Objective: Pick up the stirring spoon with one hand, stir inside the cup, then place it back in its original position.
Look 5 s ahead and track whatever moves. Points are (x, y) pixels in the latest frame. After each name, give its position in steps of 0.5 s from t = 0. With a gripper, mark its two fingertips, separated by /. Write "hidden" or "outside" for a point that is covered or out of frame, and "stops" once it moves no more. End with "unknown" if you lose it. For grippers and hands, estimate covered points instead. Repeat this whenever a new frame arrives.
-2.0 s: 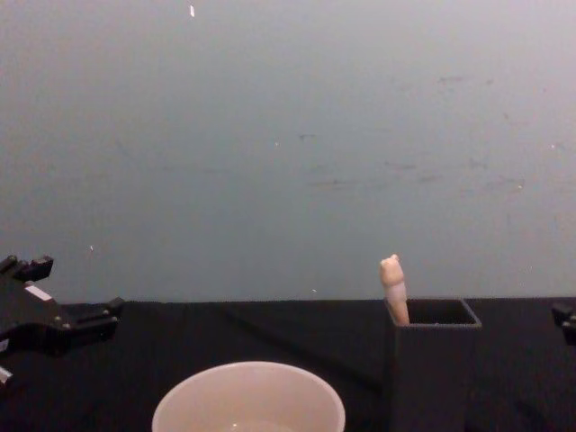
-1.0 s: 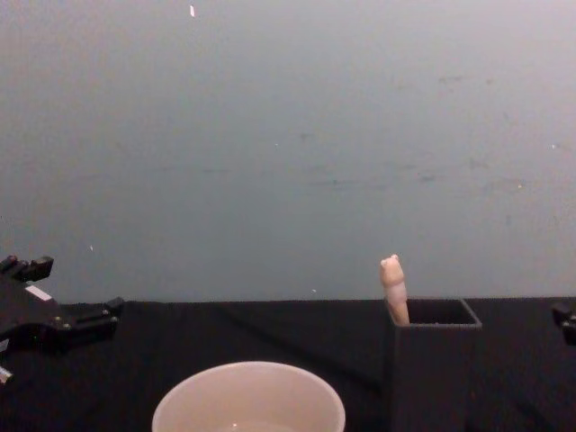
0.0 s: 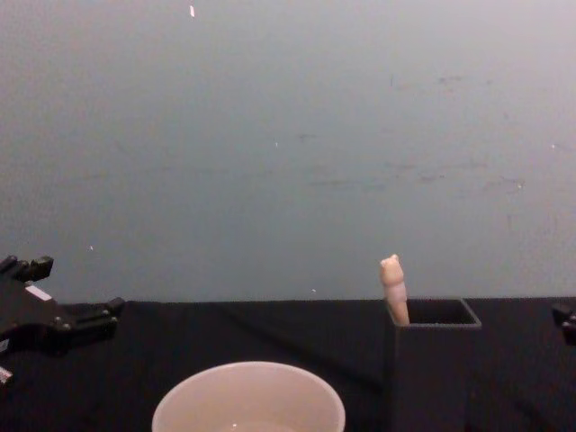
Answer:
metal spoon with cream handle: (409, 353) (409, 353) (409, 353) (409, 353) (409, 353) (409, 353) (409, 353) (409, 352) (408, 352) (408, 351) (408, 314)
robot's right gripper: (562, 313)/outside (556, 280)/outside (512, 242)/outside (440, 286)/(503, 253) (392, 303)/(454, 268) (365, 303)/(427, 272) (357, 301)/(420, 274) (357, 301)/(418, 275) (369, 295)/(405, 279) (383, 290)/(397, 284) (388, 255)/(402, 250)

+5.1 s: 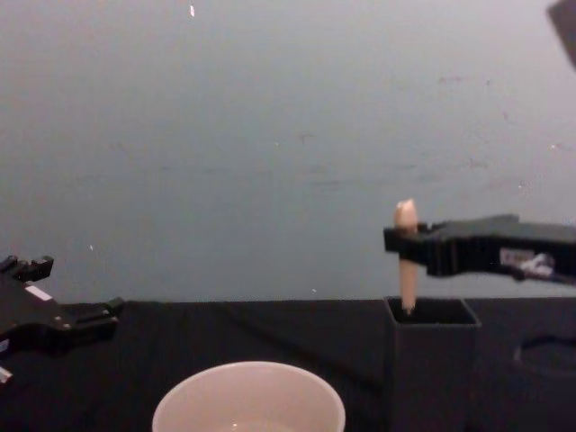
metal spoon with cream handle: (409, 304) (419, 212) (386, 183) (316, 234) (265, 298) (248, 349) (262, 355) (276, 373) (253, 392) (241, 375) (265, 368)
robot's right gripper: (392, 240)/(406, 236) (421, 129)/(435, 127) (390, 92)/(405, 92) (305, 155)/(321, 152) (259, 219)/(276, 214) (238, 279)/(254, 273) (250, 289)/(266, 282) (273, 302)/(289, 294) (244, 321)/(261, 311) (218, 304)/(235, 295) (260, 289)/(276, 282)

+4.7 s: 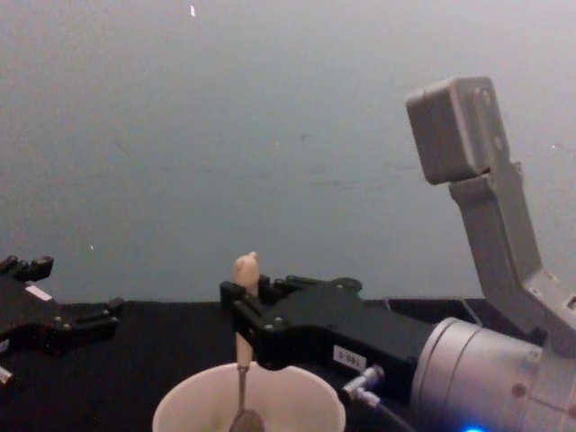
metal spoon with cream handle: (244, 359) (279, 373) (274, 391) (242, 385) (244, 354) (273, 355) (273, 385) (237, 392) (246, 347) (294, 277) (343, 206)
robot's right gripper: (229, 293)/(246, 285) (276, 295)/(291, 288) (273, 318)/(289, 310) (225, 314)/(243, 305) (228, 283)/(245, 276) (262, 284)/(278, 277) (269, 306)/(285, 298) (228, 315)/(245, 306) (231, 281)/(247, 274) (256, 269)/(272, 263) (292, 151)/(309, 149)

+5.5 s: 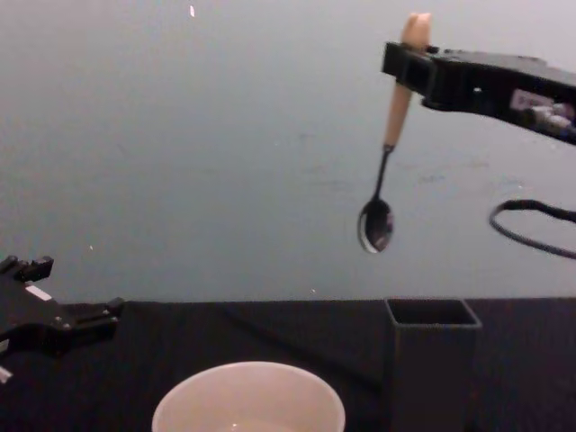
metal spoon with cream handle: (392, 135) (420, 182) (436, 233) (436, 286) (436, 324) (433, 344) (423, 351) (409, 355) stops
robot's right gripper: (394, 56)/(411, 56) (434, 117)/(450, 114) (429, 155)/(445, 152) (426, 225)/(442, 221) (425, 261)/(441, 257) (421, 283)/(437, 278) (420, 284)/(437, 279) (403, 286)/(450, 272) (390, 290)/(463, 269) (453, 174)/(529, 169) (511, 281)/outside

